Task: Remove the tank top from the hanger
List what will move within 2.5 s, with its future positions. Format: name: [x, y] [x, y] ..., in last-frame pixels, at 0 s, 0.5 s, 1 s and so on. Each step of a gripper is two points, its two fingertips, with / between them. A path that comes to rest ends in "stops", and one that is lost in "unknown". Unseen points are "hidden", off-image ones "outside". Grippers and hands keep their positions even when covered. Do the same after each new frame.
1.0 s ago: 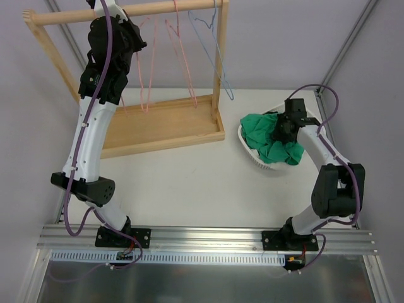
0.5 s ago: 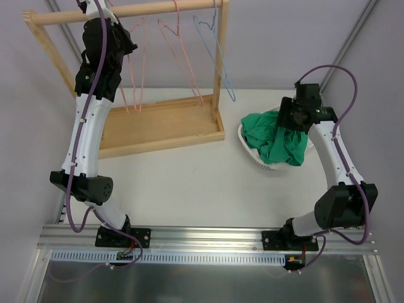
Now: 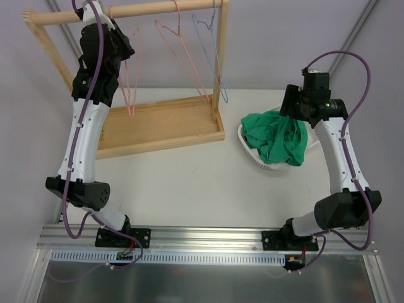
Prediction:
robot's left gripper: [122, 39]/[126, 38] [107, 49]/[128, 37] [104, 74]/[127, 62] [113, 121]/[132, 115] [129, 144]/[145, 141] [131, 146]/[147, 143]
robot's right gripper: [282, 112]/[296, 115] [281, 107]/[301, 111] [285, 110]/[310, 116] [273, 140]/[295, 144] [266, 151]/[287, 153] [263, 154]/[284, 154]

